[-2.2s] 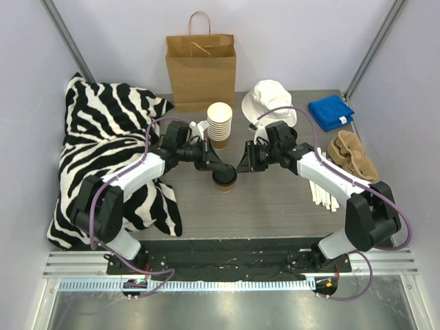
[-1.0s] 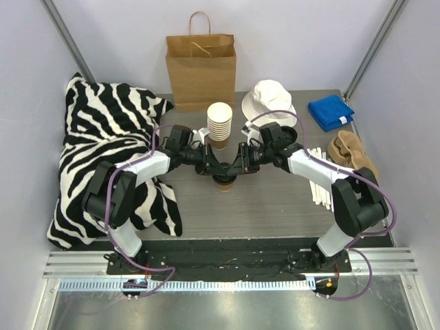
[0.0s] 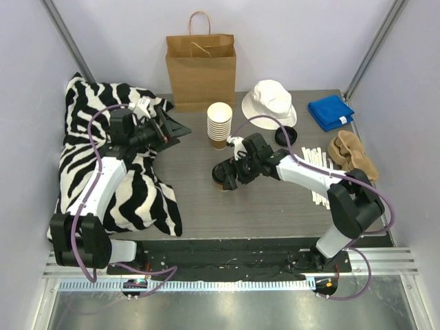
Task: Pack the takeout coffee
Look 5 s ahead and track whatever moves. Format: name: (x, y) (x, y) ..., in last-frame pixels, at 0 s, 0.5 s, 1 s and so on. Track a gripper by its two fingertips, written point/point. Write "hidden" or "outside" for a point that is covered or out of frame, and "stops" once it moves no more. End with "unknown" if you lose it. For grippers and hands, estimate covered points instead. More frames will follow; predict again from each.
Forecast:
coffee cup with black lid: (224, 177) (219, 172) (215, 167) stops
cardboard cup carrier: (353, 159) (353, 159) (353, 159) (353, 159) (353, 159) (353, 158) (332, 151) (271, 133) (225, 172) (214, 197) (212, 201)
robot's left gripper: (179, 140)/(190, 130) (175, 139)/(186, 128) (163, 137)/(173, 124) (143, 116)/(155, 106) (143, 121)/(157, 115) (145, 123)/(158, 117) (144, 121)/(157, 115) (151, 121)/(165, 117) (165, 139)/(179, 135) (135, 113)/(153, 105) (131, 76)/(149, 66)
robot's right gripper: (224, 188)/(239, 180) (213, 179)/(227, 172) (215, 173)/(230, 167) (286, 124)/(306, 120) (343, 159)/(364, 158) (347, 170)/(358, 169) (360, 156)/(360, 156) (287, 146)/(288, 146) (245, 187)/(245, 187) (229, 202)/(229, 201) (223, 215)/(226, 195)

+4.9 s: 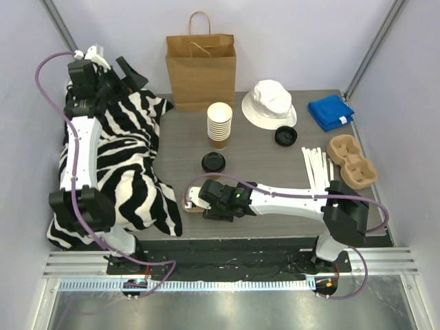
robot's left gripper: (128, 89)/(147, 79) (146, 52)/(164, 45) (157, 60)/(172, 55) (163, 56)/(164, 56) (167, 45)/(168, 45) (181, 16)/(181, 16) (153, 31)/(169, 26) (156, 58)/(169, 55) (151, 51)/(151, 51) (118, 26)/(118, 26) (128, 26)/(145, 21)
robot's right gripper: (225, 212)/(227, 195) (217, 170)/(227, 150) (239, 139)/(254, 126) (248, 133)/(265, 122) (262, 125)/(280, 115) (275, 119)/(296, 110) (276, 124)/(297, 115) stops

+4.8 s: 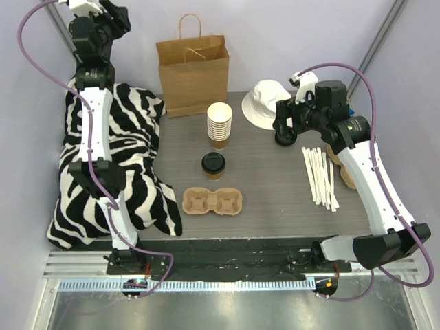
brown paper bag: (194, 75) (194, 74) (192, 77) (181, 79) (159, 71) (218, 66) (279, 130) (277, 166) (275, 172) (275, 175) (282, 174)
robot's left gripper: (112, 14)/(126, 8) (149, 49)/(165, 45) (152, 63)/(165, 61) (149, 75)/(149, 75) (125, 41)/(125, 41) (178, 2)/(178, 2) (279, 87)/(279, 87) (291, 122)/(291, 123) (288, 133)/(288, 134) (289, 137)/(289, 137) (287, 138)/(288, 140)
robot's right gripper: (274, 125)/(296, 117) (274, 125)/(295, 117) (273, 127)/(294, 120) (273, 127)/(294, 120) (278, 125)/(299, 118) (306, 99)/(336, 93) (358, 87)/(404, 80) (328, 122)/(361, 104) (300, 142)/(316, 126) (295, 141)/(308, 125) (297, 134)/(299, 132)

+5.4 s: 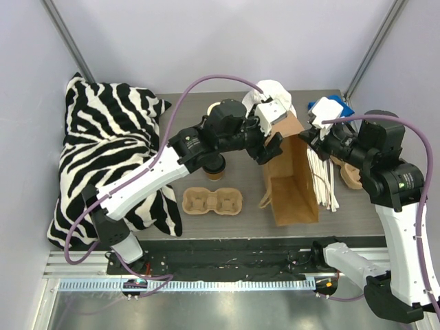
coffee cup with black lid: (214, 166) (214, 166) (214, 166) (214, 166) (214, 166) (193, 180) (180, 188) (178, 190) (178, 190) (178, 190) (180, 186)
cardboard cup carrier: (212, 201) (212, 201) (212, 201) (212, 201) (212, 201) (212, 209) (211, 218) stops
brown paper bag: (290, 172) (286, 171) (276, 171) (271, 170) (274, 169) (247, 161) (248, 158) (274, 164) (277, 164) stops
robot's left gripper: (270, 133)/(282, 150) (263, 132)/(276, 146) (262, 146)/(265, 148) (265, 148)/(265, 149) (263, 147)/(268, 151) (194, 142)/(210, 145) (210, 147)/(223, 154) (237, 122)/(254, 135) (174, 152)/(195, 158) (167, 200)/(186, 198) (171, 198)/(187, 194)
robot's right gripper: (301, 132)/(301, 132) (304, 133)/(304, 133) (305, 137)/(307, 135) (292, 138)/(304, 123) (295, 133)/(295, 133) (285, 133)/(285, 133) (290, 125)/(290, 125) (295, 117)/(295, 117) (301, 117)/(301, 117) stops

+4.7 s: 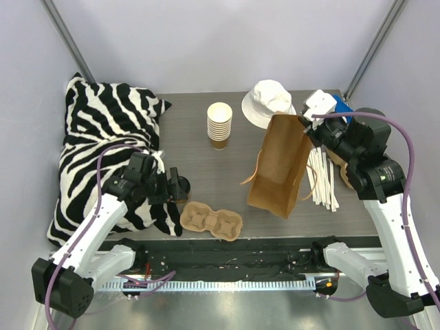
coffee cup with black lid: (178, 190) (181, 184) (182, 174) (184, 169) stops
cardboard cup carrier: (211, 221) (211, 221) (211, 221) (211, 221) (211, 220) (212, 219) (208, 207) (197, 178) (202, 140) (236, 127) (248, 152)
brown paper bag: (280, 166) (279, 164) (277, 163) (276, 161) (275, 160) (272, 157) (272, 158) (275, 163) (278, 169) (268, 174) (264, 174)
robot's left gripper: (169, 200)/(186, 196) (172, 194)/(188, 190) (178, 183)/(192, 178) (177, 190)/(192, 184) (176, 211)/(188, 204) (180, 216)/(189, 212) (187, 206)/(187, 206) (181, 182)/(182, 182) (163, 127)/(164, 127) (204, 110)/(204, 110) (226, 134)/(226, 135)
robot's right gripper: (301, 116)/(301, 116) (301, 116)/(301, 116) (301, 115)/(301, 115) (301, 115)/(301, 115) (300, 115)/(300, 115) (300, 113)/(300, 113) (299, 114)/(299, 114) (297, 118)/(297, 118) (292, 123)/(292, 123) (288, 125)/(288, 124) (286, 126)/(286, 126)

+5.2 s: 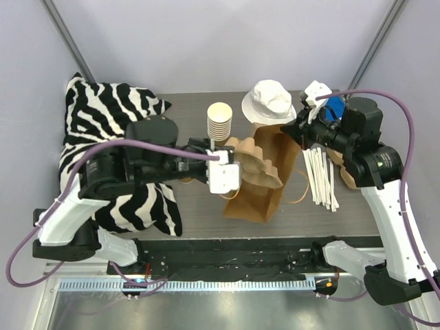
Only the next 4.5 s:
cardboard cup carrier: (253, 164) (256, 167) (257, 173) (256, 175) (257, 180) (250, 179) (241, 178) (238, 176) stops
brown paper bag: (263, 173) (259, 175) (258, 178) (253, 180) (255, 186) (248, 182) (240, 175) (238, 172) (237, 169) (236, 169)
robot's left gripper: (234, 151)/(234, 151) (253, 162)/(252, 162) (258, 172)/(257, 172) (254, 170)/(254, 170) (259, 175)/(259, 175) (243, 179)/(242, 179) (240, 165)/(240, 166) (243, 162)/(243, 162) (243, 158)/(243, 161) (247, 146)/(245, 164)
robot's right gripper: (282, 126)/(282, 126) (274, 129)/(275, 129) (274, 133)/(274, 133) (270, 140)/(270, 140) (263, 151)/(263, 150) (263, 144)/(263, 144) (257, 140)/(257, 140) (254, 139)/(254, 139) stops

